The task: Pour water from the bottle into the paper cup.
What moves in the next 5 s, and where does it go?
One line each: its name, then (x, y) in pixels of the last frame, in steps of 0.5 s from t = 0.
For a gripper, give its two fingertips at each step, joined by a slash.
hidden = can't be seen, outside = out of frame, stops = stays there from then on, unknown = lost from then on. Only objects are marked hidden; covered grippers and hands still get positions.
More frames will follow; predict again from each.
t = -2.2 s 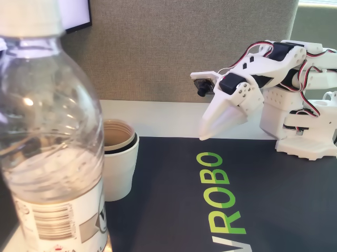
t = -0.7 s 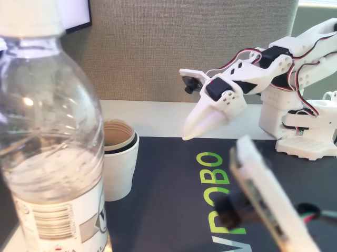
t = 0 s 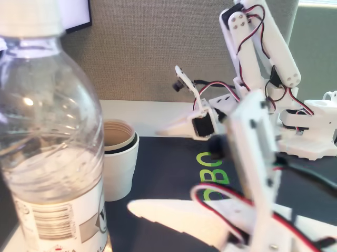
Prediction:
clear plastic water bottle: (54, 150) (53, 150) (50, 143) (37, 109) (30, 88) (32, 84) (34, 80) (35, 76) (36, 73) (38, 74) (45, 91)
white paper cup: (109, 159) (109, 159) (109, 159) (109, 159) (106, 161) (100, 166) (93, 171) (119, 165) (152, 155) (177, 148) (167, 148)
left gripper: (128, 206)/(118, 251) (93, 188)/(66, 251) (62, 158)/(21, 225) (45, 84)/(8, 91) (29, 55)/(2, 12) (17, 94)/(6, 15) (4, 133)/(10, 18) (2, 136)/(11, 15) (2, 131)/(12, 11) (5, 129)/(13, 13) (16, 143)/(13, 37)
right gripper: (157, 134)/(156, 131) (163, 159)/(151, 135) (164, 178)/(145, 137) (148, 168)/(133, 133) (132, 167)/(119, 136) (117, 177)/(103, 147) (103, 188)/(87, 158) (130, 186)/(107, 159) (169, 181)/(135, 156) (197, 176)/(156, 154) (186, 173)/(147, 151)

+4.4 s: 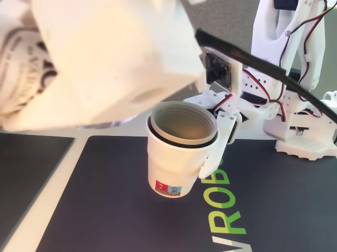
clear plastic water bottle: (37, 71) (43, 87) (50, 104) (51, 99) (54, 94) (59, 97) (61, 100) (63, 103) (64, 107) (65, 111) (65, 105)
white paper cup: (179, 148) (169, 148) (160, 148) (156, 148) (154, 146) (151, 143) (148, 141) (145, 138) (143, 138) (143, 142) (144, 142)
left gripper: (3, 126)/(13, 8) (14, 140)/(13, 32) (25, 155)/(13, 56) (24, 151)/(8, 55) (25, 146)/(9, 49) (33, 148)/(16, 51) (36, 150)/(17, 55) (38, 152)/(17, 59) (39, 155)/(16, 62) (39, 158)/(15, 65) (37, 153)/(13, 58)
right gripper: (200, 177)/(158, 155) (188, 174)/(149, 152) (177, 171)/(140, 149) (172, 169)/(137, 148) (170, 167)/(135, 146) (166, 164)/(132, 143) (162, 161)/(129, 141) (158, 158)/(126, 138) (156, 158)/(124, 138) (157, 163)/(124, 143) (157, 164)/(125, 143)

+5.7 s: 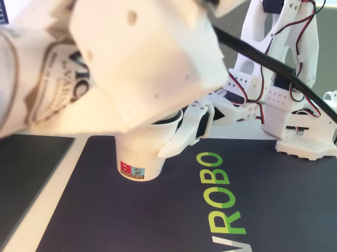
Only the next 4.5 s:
white paper cup: (146, 136) (147, 136) (147, 136) (151, 138) (155, 139) (157, 140) stops
left gripper: (29, 129)/(8, 27) (29, 129)/(8, 27) (29, 129)/(8, 27) (30, 129)/(8, 27) (31, 129)/(9, 27) (32, 129)/(11, 27) (35, 127)/(18, 25) (37, 126)/(24, 24) stops
right gripper: (158, 155)/(127, 135) (159, 155)/(127, 135) (160, 154)/(128, 135) (165, 156)/(132, 137) (170, 158)/(135, 139) (173, 159)/(138, 140) stops

